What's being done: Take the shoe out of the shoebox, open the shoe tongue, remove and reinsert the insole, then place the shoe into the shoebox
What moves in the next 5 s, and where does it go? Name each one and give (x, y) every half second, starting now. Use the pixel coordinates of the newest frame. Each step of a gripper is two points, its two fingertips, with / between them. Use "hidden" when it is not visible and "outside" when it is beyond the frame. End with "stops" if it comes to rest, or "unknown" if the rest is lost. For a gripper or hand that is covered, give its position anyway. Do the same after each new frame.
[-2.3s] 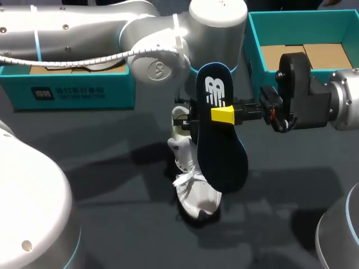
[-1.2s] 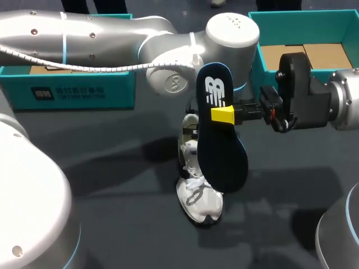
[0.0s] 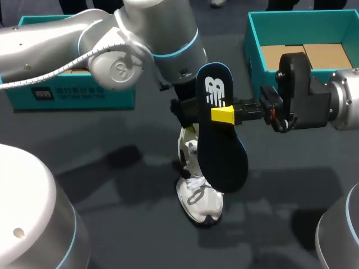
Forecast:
black and blue insole: (220, 130) (226, 125) (232, 121) (236, 115) (240, 106) (246, 93) (240, 89) (235, 88) (228, 91) (220, 90) (217, 90)
robot's left gripper: (226, 121)/(195, 131) (234, 100)/(205, 115) (221, 83)/(200, 104) (210, 72)/(197, 96) (202, 70)/(196, 94) (201, 70)/(196, 94) (199, 68)/(195, 93) (202, 69)/(198, 95) (210, 72)/(207, 98) (214, 80)/(212, 91) (214, 84)/(214, 87)
robot's right gripper: (210, 115)/(210, 114) (210, 115)/(210, 114) (212, 112)/(212, 110) (234, 93)/(233, 92) (232, 88)/(232, 87) (237, 66)/(237, 67) (234, 62)/(233, 63) (224, 65)/(224, 66) (218, 65)/(218, 66) (210, 67)/(209, 69) (207, 67)/(207, 69)

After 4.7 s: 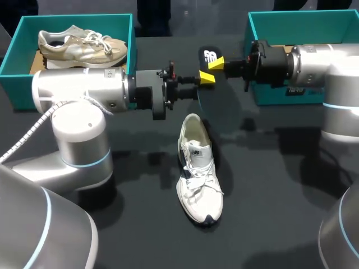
black and blue insole: (217, 90) (218, 89) (212, 90) (198, 95) (189, 94) (182, 74) (179, 67) (176, 61) (183, 76) (189, 84) (195, 93)
robot's left gripper: (214, 81)/(213, 90) (215, 85)/(215, 86) (210, 86)/(210, 88) (193, 93)/(192, 95) (185, 93)/(185, 95) (180, 80)/(180, 82) (178, 74)/(178, 75) (175, 64)/(175, 64) (182, 72)/(183, 72) (189, 83)/(189, 81) (193, 87)/(193, 85)
robot's right gripper: (208, 67)/(208, 69) (207, 67)/(207, 69) (217, 62)/(214, 76) (237, 65)/(230, 89) (238, 66)/(231, 89) (238, 66)/(231, 89) (238, 66)/(231, 90) (238, 66)/(231, 90) (238, 66)/(231, 90) (238, 66)/(231, 90) (238, 65)/(235, 89)

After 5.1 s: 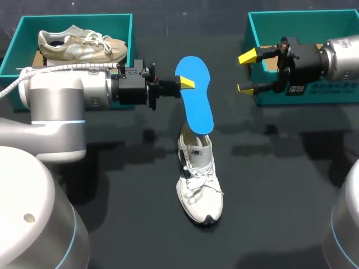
robot's right gripper: (238, 63)/(237, 87) (235, 49)/(245, 75) (219, 46)/(243, 66) (189, 47)/(222, 61) (166, 55)/(204, 61) (155, 62)/(195, 64) (147, 59)/(187, 61) (159, 49)/(198, 59) (177, 48)/(211, 64) (199, 53)/(228, 74) (215, 56)/(235, 83)

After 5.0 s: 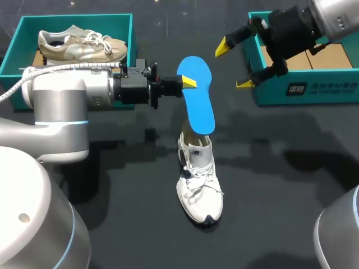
black and blue insole: (197, 95) (191, 86) (185, 78) (179, 69) (178, 52) (179, 49) (179, 45) (181, 50) (182, 64) (183, 69) (190, 70)
robot's left gripper: (196, 87)/(196, 85) (195, 87)/(196, 85) (194, 85)/(194, 83) (179, 68)/(179, 67) (176, 54)/(176, 54) (179, 57)/(179, 58) (177, 52)/(177, 54) (181, 58)/(181, 60) (180, 66)/(179, 68) (181, 67)/(181, 69) (189, 68)/(188, 69)
robot's right gripper: (215, 56)/(235, 83) (221, 63)/(230, 93) (222, 68)/(224, 97) (223, 65)/(225, 94) (223, 65)/(224, 93) (223, 65)/(224, 93) (223, 65)/(224, 93) (223, 65)/(224, 93) (223, 64)/(224, 93) (223, 64)/(224, 93) (213, 66)/(216, 92)

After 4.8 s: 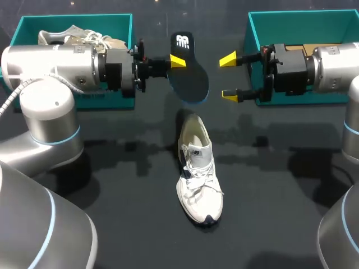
black and blue insole: (187, 70) (194, 69) (198, 69) (201, 70) (205, 69) (208, 69) (211, 69) (214, 69) (213, 74) (211, 80) (207, 82)
robot's left gripper: (185, 66)/(185, 68) (193, 65)/(193, 67) (197, 66)/(197, 68) (200, 66)/(200, 68) (198, 62)/(197, 72) (181, 58)/(175, 89) (177, 67)/(170, 100) (169, 71)/(159, 105) (168, 81)/(159, 112) (168, 93)/(161, 119) (168, 107)/(163, 131)
robot's right gripper: (219, 65)/(222, 93) (206, 72)/(208, 91) (198, 74)/(200, 86) (196, 76)/(197, 81) (199, 76)/(199, 78) (208, 76)/(208, 78) (209, 78)/(209, 79) (210, 78)/(211, 79) (208, 85)/(208, 86) (206, 88)/(207, 89) (201, 100)/(201, 100)

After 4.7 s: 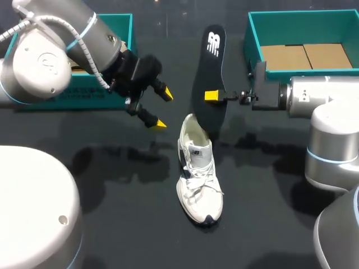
black and blue insole: (210, 82) (205, 82) (201, 83) (196, 83) (195, 84) (195, 85) (195, 86) (194, 89) (194, 92) (193, 96) (192, 104)
robot's left gripper: (169, 102)/(164, 127) (168, 115)/(162, 139) (168, 126)/(164, 148) (169, 128)/(165, 151) (171, 129)/(168, 152) (176, 129)/(173, 151) stops
robot's right gripper: (205, 96)/(205, 97) (201, 100)/(201, 100) (193, 102)/(193, 101) (191, 100)/(191, 100) (188, 101)/(188, 101) (189, 103)/(189, 103) (190, 103)/(190, 103) (189, 104)/(189, 103) (189, 109)/(189, 109) (188, 114)/(188, 113) (188, 122)/(188, 122)

